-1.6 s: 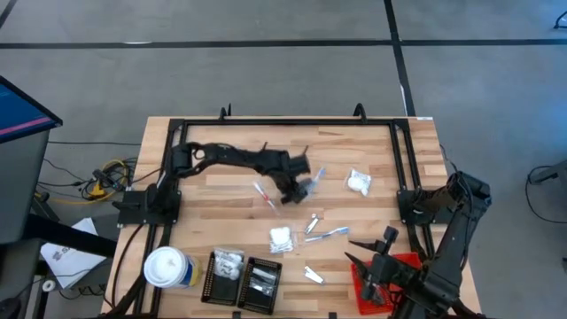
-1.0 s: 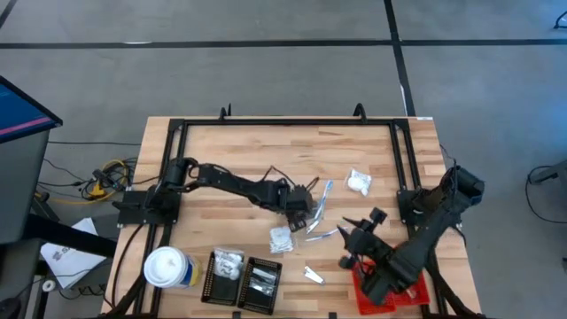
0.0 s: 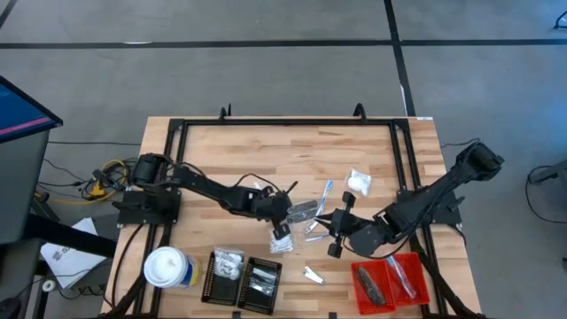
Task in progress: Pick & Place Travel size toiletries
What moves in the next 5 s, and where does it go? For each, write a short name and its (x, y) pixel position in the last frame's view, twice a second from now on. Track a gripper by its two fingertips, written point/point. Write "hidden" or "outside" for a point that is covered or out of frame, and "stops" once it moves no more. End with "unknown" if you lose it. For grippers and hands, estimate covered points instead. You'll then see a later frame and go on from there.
robot's right gripper: (316, 220)/(316, 218) (314, 220)/(315, 218) (315, 223)/(315, 220) (306, 203)/(308, 196) (305, 202)/(308, 187) (301, 202)/(305, 189) (298, 200)/(302, 187) (297, 199)/(301, 187) (299, 202)/(303, 189) stops

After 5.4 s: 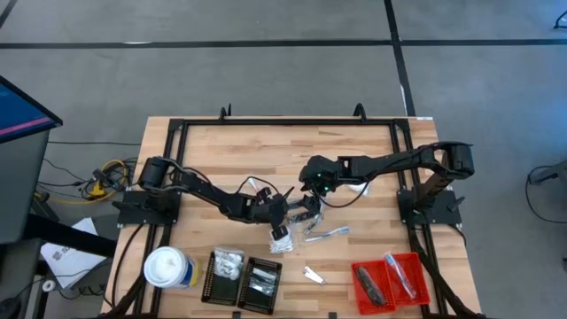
dark comb in clear wrapper: (298, 204) (297, 205) (296, 206) (295, 206) (295, 206) (295, 206) (289, 206) (345, 251) (369, 281) stops
robot's left gripper: (285, 214)/(285, 214) (283, 214)/(283, 214) (283, 215)/(283, 215) (283, 214)/(283, 214) (283, 214)/(283, 214) (283, 214)/(284, 214) (277, 204)/(277, 204) (258, 193)/(258, 193) (259, 194)/(259, 194) (259, 194)/(259, 194) (264, 200)/(264, 200)
robot's right gripper: (298, 204)/(302, 191) (294, 203)/(300, 191) (289, 218)/(292, 206) (294, 227)/(296, 215) (294, 218)/(296, 213) (295, 216)/(295, 215) (297, 209)/(297, 209) (347, 249)/(347, 249) (375, 290)/(375, 290) (370, 287)/(372, 286) (365, 288)/(373, 279)

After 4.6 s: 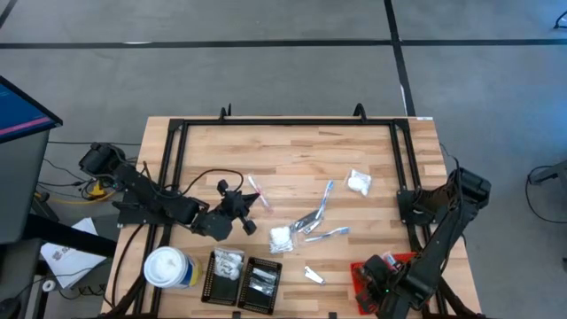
wrapped pink toothbrush: (260, 192) (260, 192) (260, 192) (260, 192) (260, 192) hidden (264, 189) (247, 205) (235, 228) (238, 228) (255, 229)
robot's left gripper: (259, 194)/(259, 194) (266, 203)/(266, 203) (264, 210)/(264, 211) (258, 192)/(256, 206) (265, 194)/(262, 206) (266, 201)/(265, 206) (277, 185)/(277, 185) (255, 207)/(255, 207) (241, 228)/(241, 229) (244, 229)/(244, 230) (261, 229)/(261, 230)
robot's right gripper: (371, 289)/(373, 287) (360, 283)/(367, 272) (345, 261)/(350, 249) (341, 248)/(345, 238) (340, 248)/(344, 238) (341, 249)/(344, 239) (329, 227)/(334, 218) (301, 224)/(305, 213) (271, 229)/(272, 214) (266, 237)/(268, 216) (266, 237)/(267, 215)

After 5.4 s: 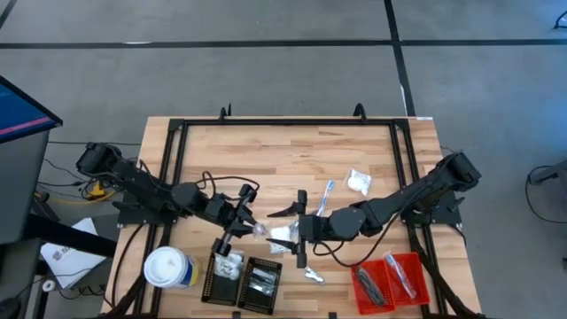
wrapped pink toothbrush: (259, 230) (260, 231) (260, 231) (261, 226) (263, 222) (264, 219) (265, 218) (265, 215) (270, 207) (282, 207) (314, 226)
robot's left gripper: (264, 231)/(264, 231) (265, 232)/(265, 232) (265, 231)/(265, 232) (266, 227)/(266, 227) (268, 219)/(268, 220) (268, 219)/(268, 220) (268, 218)/(268, 220) (268, 218)/(267, 225) (267, 195)/(266, 222) (264, 189)/(266, 216) (264, 189)/(266, 215)
robot's right gripper: (266, 238)/(267, 217) (268, 246)/(267, 224) (266, 237)/(267, 215) (265, 233)/(266, 212) (264, 227)/(266, 207) (264, 223)/(265, 212) (265, 219)/(265, 218) (265, 220)/(265, 219) (271, 213)/(271, 212) (283, 215)/(284, 214) (325, 230)/(326, 229)

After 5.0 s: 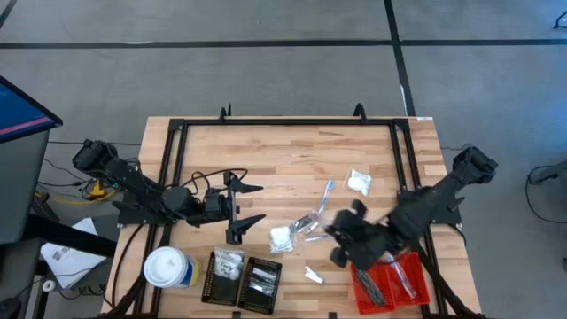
wrapped pink toothbrush: (314, 226) (383, 261) (400, 271) (400, 272) (400, 273) (400, 274) (400, 274) (400, 275) hidden (400, 276) (400, 276)
robot's left gripper: (264, 189)/(266, 215) (264, 189)/(266, 215) (264, 190)/(266, 216) (265, 190)/(267, 216) (265, 191)/(267, 217) (265, 191)/(267, 217) (265, 191)/(267, 217) (266, 191)/(268, 217) (270, 183)/(274, 206) (274, 187)/(277, 209) (264, 185)/(268, 206)
robot's right gripper: (325, 230)/(326, 229) (383, 268)/(383, 268) (408, 278)/(409, 278) (407, 279)/(409, 278) (406, 279)/(408, 277) (405, 272)/(407, 270) (404, 268)/(407, 266) (393, 267)/(399, 262) (370, 265)/(379, 253) (352, 258)/(358, 242) (345, 239)/(353, 225)

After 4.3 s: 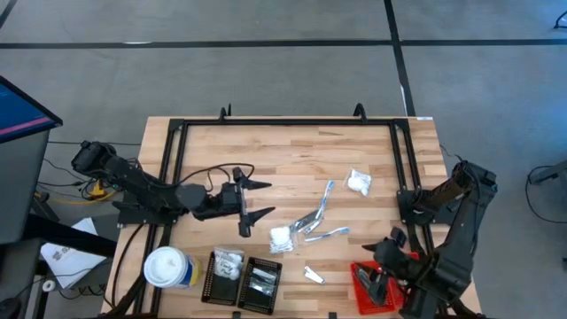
wrapped blue toothbrush: (324, 200) (324, 200) (324, 200) (324, 200) (324, 200) (324, 200) (322, 200) (319, 200) (315, 201) (315, 201) (301, 196)
bag of white cotton balls: (281, 239) (281, 239) (281, 239) (281, 239) (281, 239) (281, 239) (280, 241) (278, 242) (275, 245) (272, 247) hidden
robot's left gripper: (273, 186)/(276, 208) (268, 185)/(272, 207) (264, 193)/(266, 213) (256, 202)/(256, 223) stops
robot's right gripper: (356, 262)/(362, 247) (348, 245)/(356, 230) (333, 240)/(340, 225) (327, 220)/(335, 207) (306, 228)/(312, 216) (302, 231)/(308, 223) (296, 231)/(302, 224) (288, 237)/(294, 229) (286, 239)/(289, 233) (284, 236)/(284, 235) (274, 239)/(274, 239)

